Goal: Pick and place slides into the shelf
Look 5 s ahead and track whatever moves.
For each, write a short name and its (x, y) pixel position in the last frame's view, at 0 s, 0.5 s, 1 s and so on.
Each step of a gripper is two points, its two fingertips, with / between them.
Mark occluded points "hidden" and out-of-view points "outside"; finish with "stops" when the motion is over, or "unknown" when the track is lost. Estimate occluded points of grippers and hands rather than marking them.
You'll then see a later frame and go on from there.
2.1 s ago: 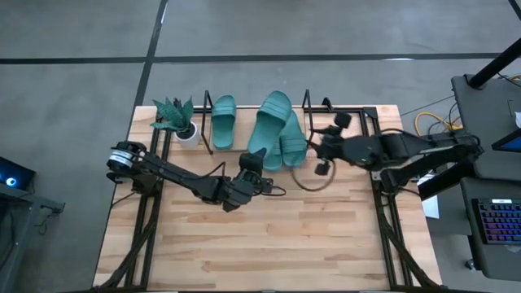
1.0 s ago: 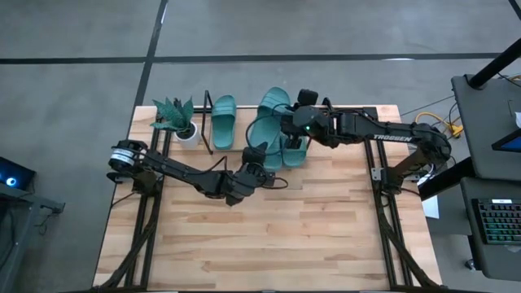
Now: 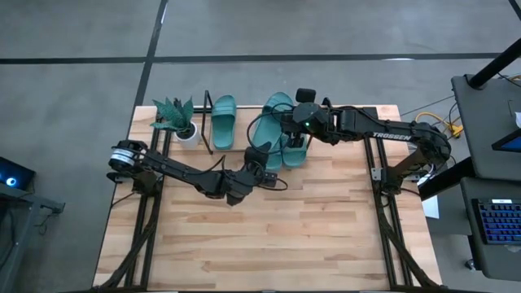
teal slide sandal: (272, 125) (275, 122) (279, 119) (279, 119) (274, 125) (270, 130) (266, 133) (262, 131) (260, 130) (260, 128) (253, 127)
robot's left gripper: (268, 143)/(268, 145) (268, 142)/(268, 144) (252, 129)/(256, 138) (245, 139)/(249, 153) (246, 156)/(249, 171) (256, 163)/(258, 175) (265, 166)/(265, 177) (261, 159)/(262, 169) (261, 155)/(262, 162) (262, 155)/(262, 156) (254, 152)/(255, 153)
robot's right gripper: (286, 110)/(286, 110) (287, 108)/(287, 108) (288, 105)/(288, 105) (285, 109)/(285, 109) (281, 118)/(281, 118) (277, 125)/(277, 125) (273, 121)/(273, 121) (269, 120)/(269, 120) (269, 119)/(269, 119) (268, 122)/(268, 122) (279, 123)/(282, 117)

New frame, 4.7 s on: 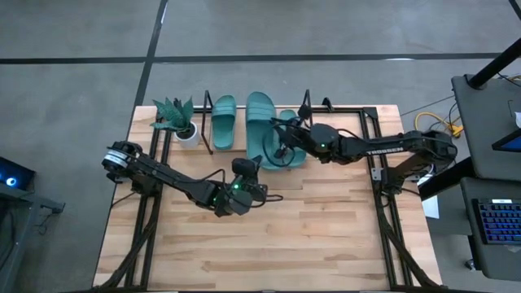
teal slide sandal: (260, 127) (248, 127) (246, 133) (246, 129) (246, 126) stops
robot's left gripper: (260, 154)/(260, 155) (254, 152)/(254, 154) (251, 152)/(250, 153) (247, 145)/(247, 147) (249, 145)/(249, 146) (249, 144)/(248, 145) (247, 143)/(247, 144) (247, 142)/(246, 144) (247, 144)/(247, 145) (248, 144)/(246, 148) (247, 147)/(246, 151)
robot's right gripper: (270, 122)/(271, 120) (291, 125)/(295, 117) (312, 159)/(314, 153) (316, 171)/(317, 164) stops

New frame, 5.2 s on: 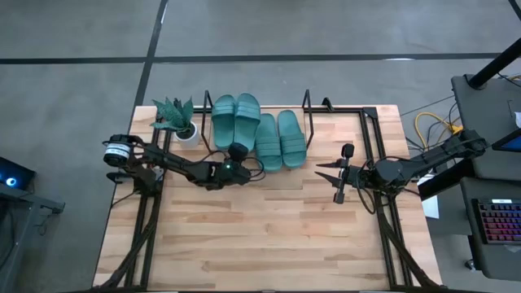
robot's left gripper: (246, 148)/(244, 152) (247, 153)/(245, 157) (247, 150)/(247, 155) (237, 125)/(237, 131) (244, 120)/(243, 125) (248, 114)/(247, 120) (249, 113)/(249, 114) (247, 110)/(247, 110) stops

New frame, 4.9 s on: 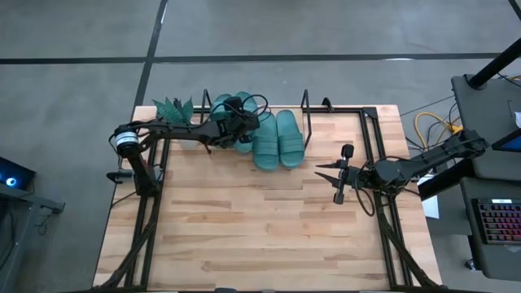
robot's left gripper: (245, 109)/(245, 109) (247, 114)/(247, 114) (249, 115)/(250, 117) (248, 116)/(251, 127) (238, 124)/(240, 133) (237, 129)/(238, 134) (234, 131)/(234, 131) (234, 133)/(234, 133) (235, 135)/(235, 135) stops

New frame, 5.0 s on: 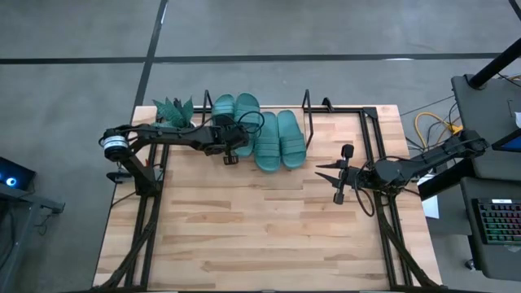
robot's left gripper: (235, 138)/(235, 138) (236, 136)/(236, 136) (241, 123)/(241, 123) (241, 110)/(241, 110) (242, 113)/(242, 113) (242, 117)/(242, 117) (242, 116)/(242, 116) (243, 117)/(243, 117) (245, 96)/(245, 96) (246, 88)/(246, 88) (240, 89)/(240, 89)

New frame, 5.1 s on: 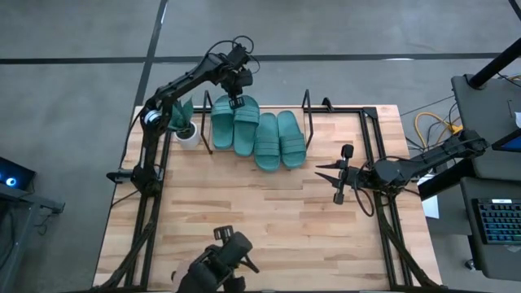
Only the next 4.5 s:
robot's left gripper: (238, 92)/(238, 92) (242, 99)/(242, 99) (240, 105)/(240, 105) (241, 107)/(241, 107) (241, 109)/(241, 109) (239, 107)/(239, 107) (238, 101)/(238, 101) (247, 91)/(247, 91) (269, 127)/(269, 127) (270, 164)/(270, 164)

